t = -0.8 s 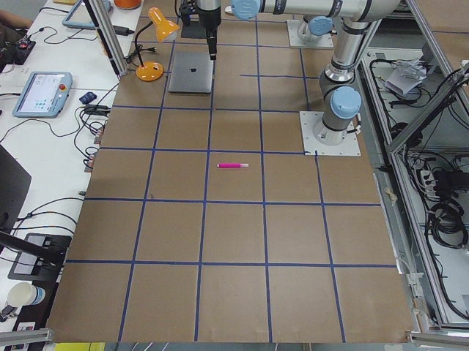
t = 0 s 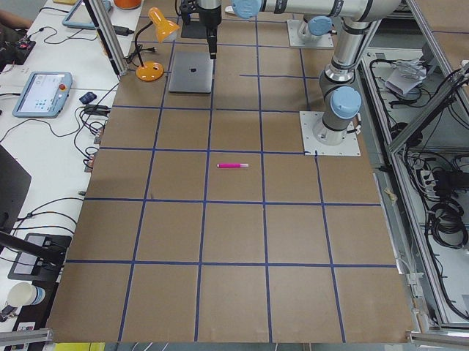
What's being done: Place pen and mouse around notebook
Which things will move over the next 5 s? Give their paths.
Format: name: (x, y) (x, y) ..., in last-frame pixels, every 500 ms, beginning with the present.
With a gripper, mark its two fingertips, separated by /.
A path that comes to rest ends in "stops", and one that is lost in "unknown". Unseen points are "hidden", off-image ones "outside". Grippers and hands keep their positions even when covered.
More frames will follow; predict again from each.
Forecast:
pink pen: (233, 165) (233, 165) (233, 165) (233, 165) (233, 165) (233, 166) (233, 167) (234, 168) (231, 157) (230, 132) (230, 98)
white computer mouse: (234, 10) (234, 10) (234, 10) (234, 10) (234, 10) (232, 9) (230, 7) (228, 6) (213, 7) (202, 15) (197, 27)
right gripper: (213, 59)/(213, 55) (214, 94)/(214, 89) (215, 128)/(215, 122) (222, 154)/(222, 147) (233, 173)/(233, 165) (235, 174)/(235, 167) (236, 173)/(236, 168) (237, 172)/(237, 168) (234, 161)/(234, 157) (234, 134)/(232, 130) (234, 98)/(231, 95)
left gripper: outside outside outside outside (232, 9)/(232, 2) (231, 9)/(231, 3) (231, 9)/(231, 3) (230, 9)/(230, 4) (215, 10)/(215, 5) (204, 19)/(204, 13) (198, 29)/(198, 24)

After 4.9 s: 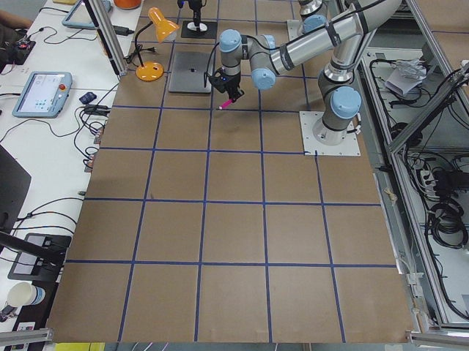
pink pen: (230, 102) (231, 81) (231, 68) (233, 71) (235, 73) stops
right gripper: (234, 102)/(232, 99) (234, 79)/(230, 78) (234, 66)/(230, 66) (236, 68)/(230, 68) (239, 70)/(231, 70) (237, 71)/(230, 72) (233, 72)/(228, 73) (228, 73)/(225, 74) (222, 70)/(220, 69) (216, 67)/(215, 64) (210, 63)/(210, 59)
left gripper: (198, 31)/(198, 25) (198, 24)/(198, 18) (199, 20)/(199, 13) outside outside outside outside outside outside outside outside

